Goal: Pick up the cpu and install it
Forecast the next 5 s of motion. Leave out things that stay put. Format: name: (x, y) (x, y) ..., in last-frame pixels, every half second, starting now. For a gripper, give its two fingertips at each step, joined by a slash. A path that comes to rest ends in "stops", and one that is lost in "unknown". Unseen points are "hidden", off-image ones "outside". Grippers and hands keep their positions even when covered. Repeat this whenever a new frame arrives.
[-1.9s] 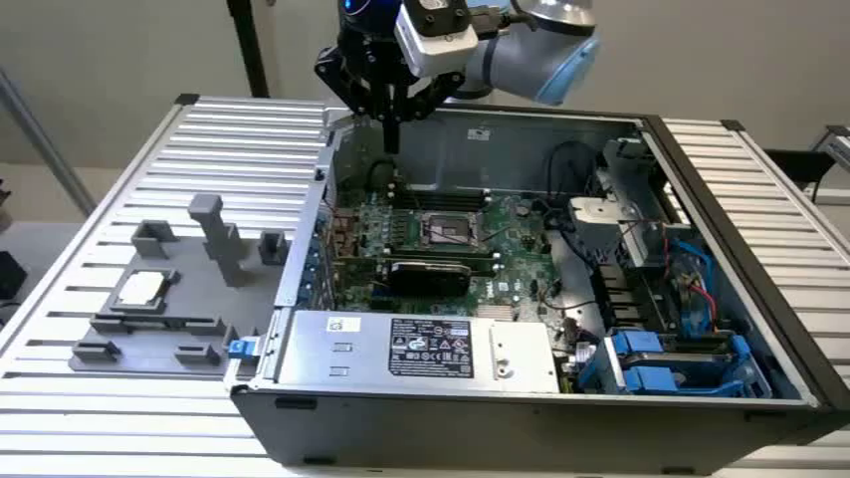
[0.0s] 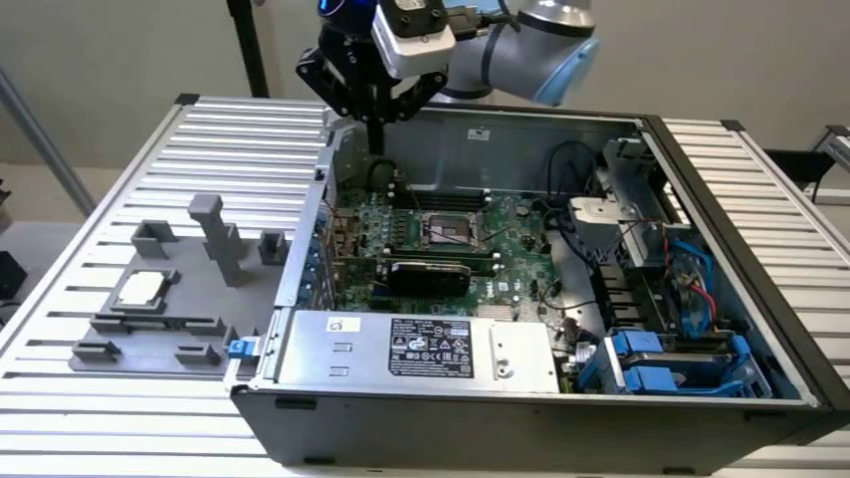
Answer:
gripper: (381, 152)/(381, 152) (358, 154)/(357, 154) (334, 155)/(334, 155) (311, 155)/(310, 155) (287, 155)/(287, 155) (263, 155)/(263, 155) (240, 155)/(239, 155) (217, 156)/(216, 156) (194, 158)/(194, 158) (172, 162)/(172, 162) (152, 168)/(151, 168)

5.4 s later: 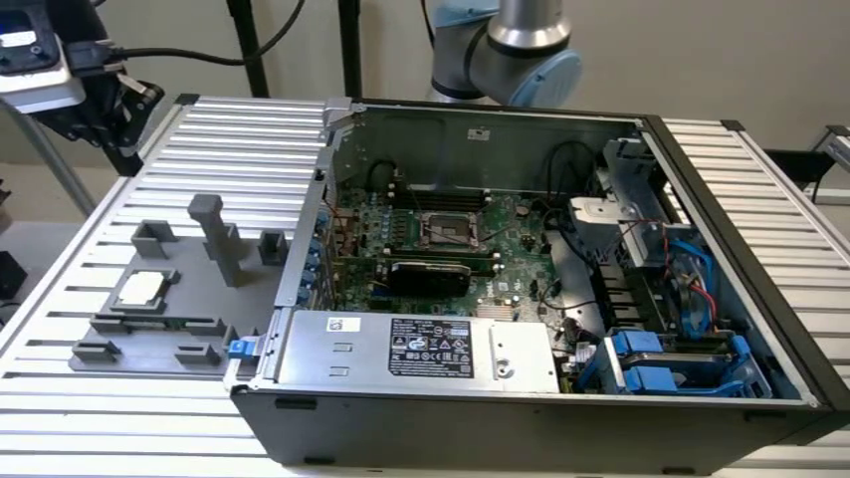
gripper: (136, 173)/(136, 173) (117, 179)/(116, 179) (96, 185)/(96, 185) (83, 191)/(82, 191) (83, 191)/(82, 191) (83, 191)/(82, 191) (83, 191)/(82, 191) (89, 192)/(76, 191) (100, 192)/(63, 189) (107, 192)/(54, 188) (117, 200)/(58, 195)

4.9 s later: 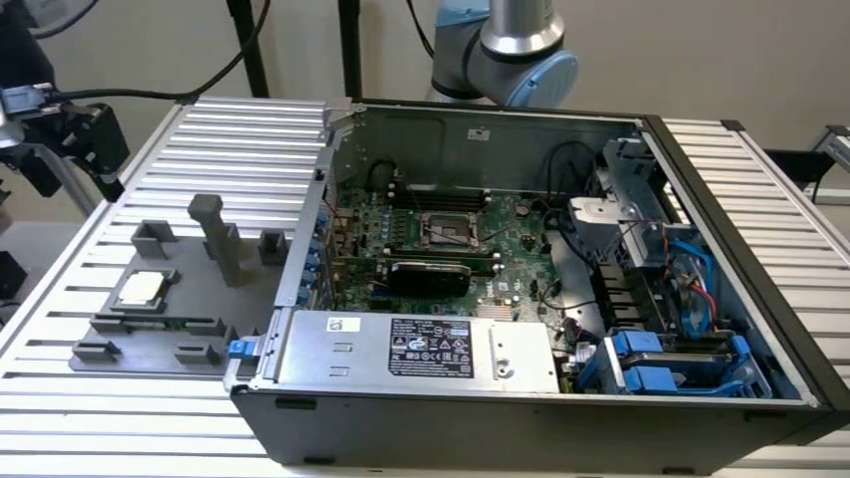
gripper: (115, 198)/(56, 193) (122, 208)/(64, 203) (126, 216)/(68, 211) (129, 223)/(72, 219) (132, 230)/(75, 226) (135, 237)/(79, 233) (138, 244)/(83, 239) (143, 250)/(88, 245) (148, 255)/(95, 251) (153, 261)/(101, 256) (159, 265)/(101, 260)

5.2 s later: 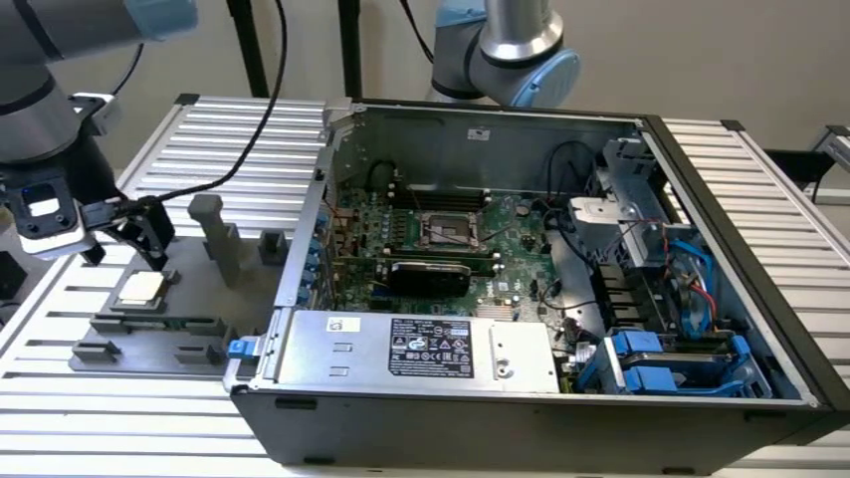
gripper: (160, 267)/(102, 262) (161, 272)/(104, 267) (162, 277)/(106, 272) (163, 281)/(108, 276) (165, 285)/(111, 280) (168, 287)/(115, 282) (170, 290)/(117, 285) stops

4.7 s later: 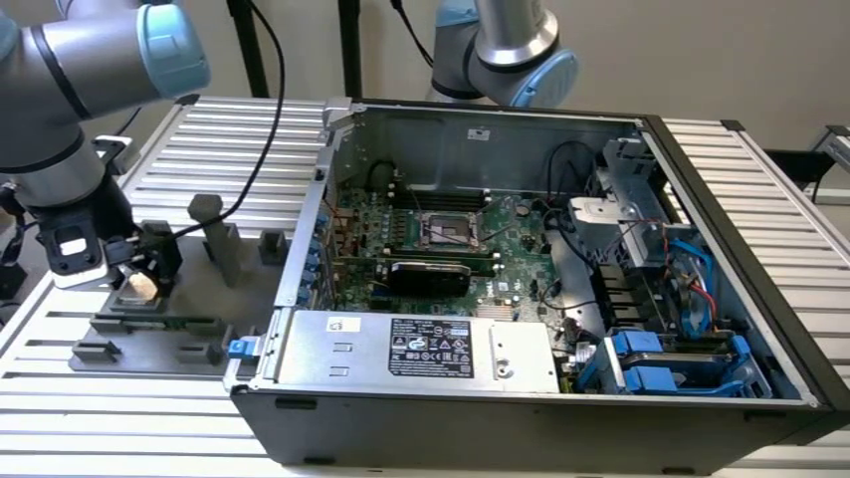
silver CPU chip: (141, 287) (140, 287) (139, 288) (138, 288) (134, 282) (126, 273) (116, 260) (108, 247) (100, 233) (94, 219) (99, 204)
gripper: (168, 291)/(122, 287) (165, 292)/(126, 288) (165, 292)/(127, 288) (163, 292)/(128, 289) (160, 288)/(125, 284) (153, 277)/(116, 273) (146, 265)/(108, 261) (137, 252)/(98, 248) (130, 239)/(89, 235) (126, 224)/(84, 220) (131, 209)/(88, 205)

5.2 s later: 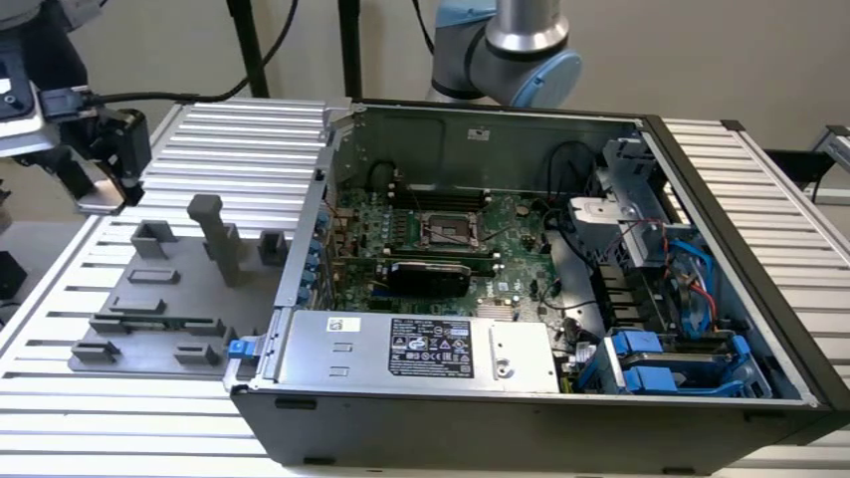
silver CPU chip: (101, 198) (113, 180) (128, 163) (146, 150) (166, 140) (189, 134) (213, 129) (239, 125) (264, 122) (292, 121) (313, 119)
gripper: (135, 203)/(91, 199) (147, 186)/(101, 182) (162, 169)/(114, 164) (179, 155)/(130, 150) (200, 147)/(150, 142) (224, 143)/(174, 137) (248, 138)/(197, 132) (272, 133)/(221, 128) (297, 130)/(246, 125) (323, 130)/(272, 124) (350, 129)/(299, 123)

